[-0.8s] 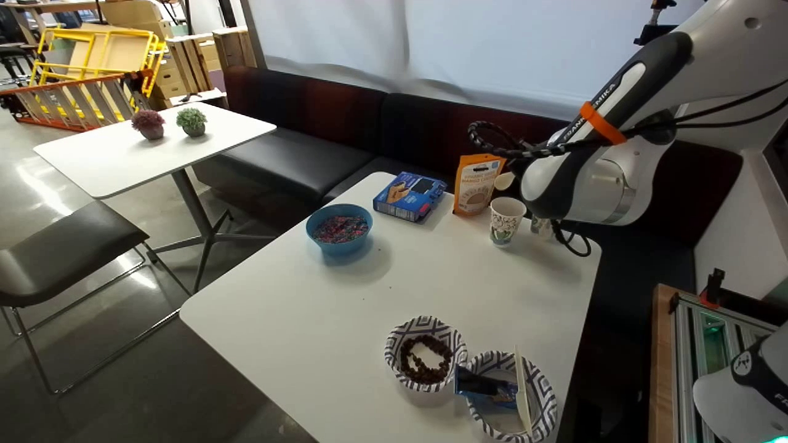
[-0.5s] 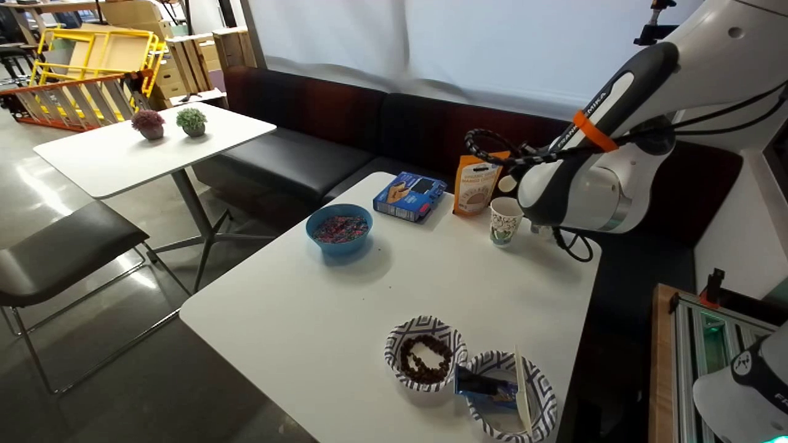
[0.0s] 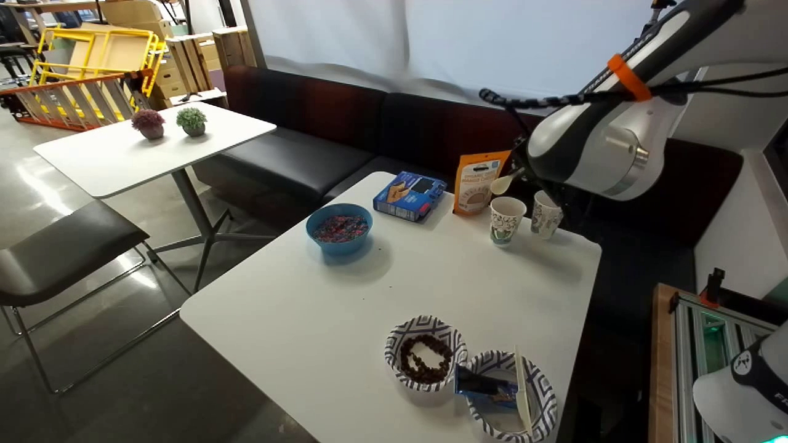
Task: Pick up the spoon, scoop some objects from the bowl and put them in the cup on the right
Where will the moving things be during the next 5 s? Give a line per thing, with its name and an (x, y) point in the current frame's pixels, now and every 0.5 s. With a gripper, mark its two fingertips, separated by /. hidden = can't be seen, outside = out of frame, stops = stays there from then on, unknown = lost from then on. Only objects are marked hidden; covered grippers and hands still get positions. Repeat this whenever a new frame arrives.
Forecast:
cream plastic spoon: (510, 180) (509, 200) (516, 221) (515, 249) (516, 269) (525, 316) (529, 361) (515, 380) (506, 393) (500, 399) (499, 399)
gripper: (515, 178)/(512, 174) (509, 192)/(504, 188) (520, 219)/(514, 216) (517, 245)/(510, 243) (517, 251)/(510, 249) (527, 311)/(519, 310) (533, 360)/(524, 360) (514, 377)/(506, 376) (505, 390)/(496, 388) (508, 396)/(494, 394) (524, 374)/(481, 373)

